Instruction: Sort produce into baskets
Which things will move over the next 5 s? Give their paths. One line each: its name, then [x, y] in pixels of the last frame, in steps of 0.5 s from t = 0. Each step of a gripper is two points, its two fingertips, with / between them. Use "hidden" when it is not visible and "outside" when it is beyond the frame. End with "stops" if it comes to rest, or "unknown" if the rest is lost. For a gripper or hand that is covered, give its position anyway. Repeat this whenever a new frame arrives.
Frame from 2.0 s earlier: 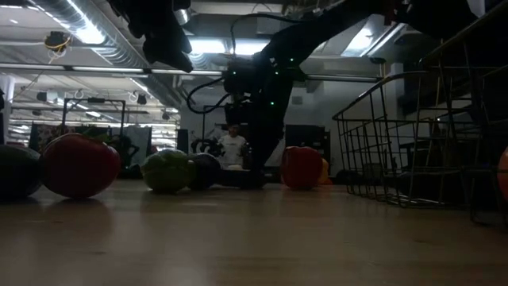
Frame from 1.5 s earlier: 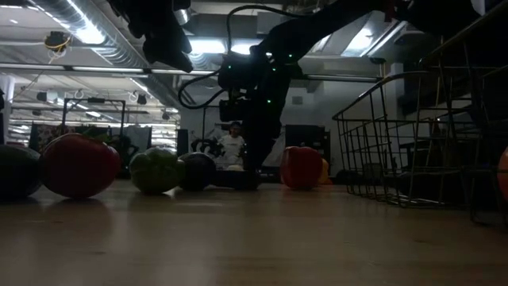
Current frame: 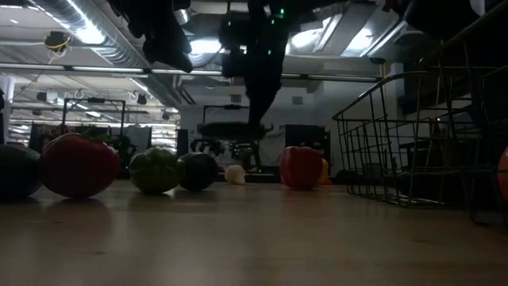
dark green cucumber: [233, 131] [263, 70] [298, 31] [350, 76] [403, 121] [445, 159] [447, 165] [450, 170] [450, 172] [448, 170] [447, 169]
robot's left gripper: [193, 72]/[192, 53] [192, 71]/[190, 52] [187, 64]/[185, 40] [192, 60]/[192, 36] [194, 58]/[194, 33] [194, 58]/[194, 34] [194, 58]/[194, 34] [194, 58]/[194, 34] [195, 59]/[195, 35] [192, 70]/[197, 42] [138, 89]/[135, 61]
robot's right gripper: [254, 124]/[254, 126] [282, 81]/[281, 85] [337, 12]/[333, 19] [452, 32]/[442, 40] [476, 123]/[465, 126] [493, 162]/[479, 162] [502, 162]/[475, 163] outside/[506, 165] outside/[487, 164] outside/[480, 163] outside/[478, 163]

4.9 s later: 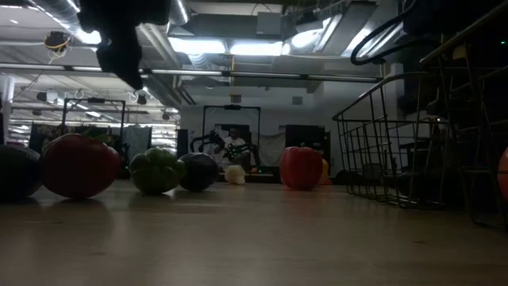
red tomato: [80, 166] [80, 166] [80, 166] [80, 166] [80, 166] [80, 166] [80, 166] [80, 166] [80, 166] [127, 143] [259, 27]
robot's left gripper: [141, 89]/[139, 62] [136, 89]/[131, 61] [125, 95]/[122, 71] [113, 104]/[120, 74] [103, 112]/[110, 85] [85, 140]/[82, 125] [93, 158]/[84, 149] [85, 179]/[73, 181] [84, 179]/[74, 181] [119, 171]/[120, 154] [276, 45]/outside
robot's right gripper: outside/[478, 163] outside/[478, 163] [494, 156]/[465, 161] [459, 142]/[435, 152] [445, 134]/[423, 146] [445, 134]/[423, 146] [445, 134]/[422, 146] [442, 133]/[420, 145] [437, 129]/[416, 142] [434, 127]/[413, 140] [467, 66]/[432, 97]

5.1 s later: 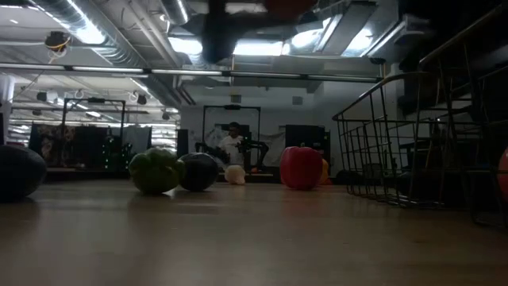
robot's left gripper: [298, 19]/outside outside outside outside outside outside outside outside outside outside outside
robot's right gripper: [463, 46]/[428, 80] outside/[421, 27] outside/[426, 10] outside/[434, 20] outside/[439, 22] outside/[441, 37] [476, 2]/[440, 41] stops

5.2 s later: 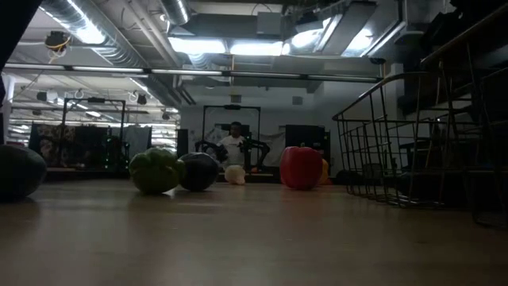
red bell pepper: [301, 168] [301, 168] [301, 168] [301, 168] [301, 168] [301, 168] [301, 168] [301, 168] [301, 168] [301, 168] [326, 168]
robot's left gripper: outside outside [269, 37]/outside [216, 60]/[223, 29] [204, 71]/[208, 45] [204, 72]/[212, 48] stops
robot's right gripper: [476, 5]/[440, 43] [443, 3]/[417, 37] outside/[386, 11] outside/[368, 26] [328, 45]/[327, 66] [292, 98]/[296, 105] [287, 98]/[292, 105] [283, 96]/[289, 103] [281, 131]/[293, 138] [286, 142]/[301, 148] [291, 152]/[306, 158]

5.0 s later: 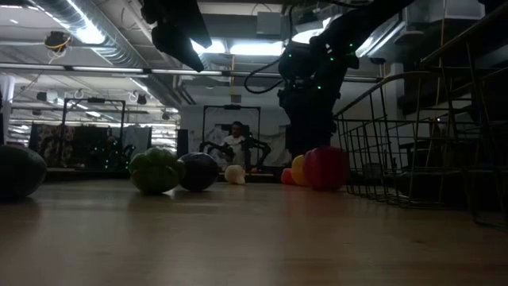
red bell pepper: [326, 168] [326, 168] [326, 168] [326, 168] [326, 168] [324, 168] [321, 168] [321, 168] [318, 141] [313, 96] [325, 40]
robot's right gripper: [291, 152]/[306, 158] [298, 150]/[313, 158] [311, 144]/[327, 150] [314, 146]/[331, 153] [314, 153]/[333, 159] [314, 163]/[332, 168] [309, 163]/[327, 167] [310, 163]/[327, 167] [312, 163]/[326, 166] [306, 107]/[318, 116] [320, 14]/[322, 41]

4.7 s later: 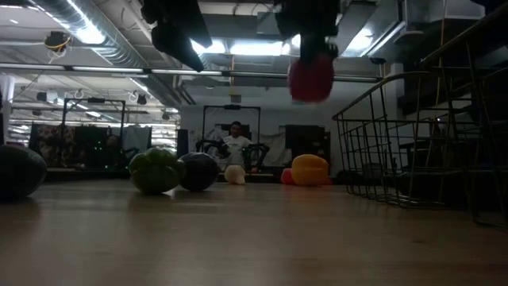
red bell pepper: [311, 78] [335, 14] [393, 0] [448, 95] [444, 140] [418, 140] [412, 139] [408, 137] [407, 140] [404, 151] [400, 162]
robot's right gripper: [307, 68]/[316, 83] outside/[333, 21] outside [468, 84]/[443, 90] [454, 133]/[435, 132] [422, 132]/[410, 134] [410, 130]/[400, 133] [407, 130]/[398, 133] [410, 129]/[399, 133] [413, 128]/[398, 134] [424, 109]/[405, 129]

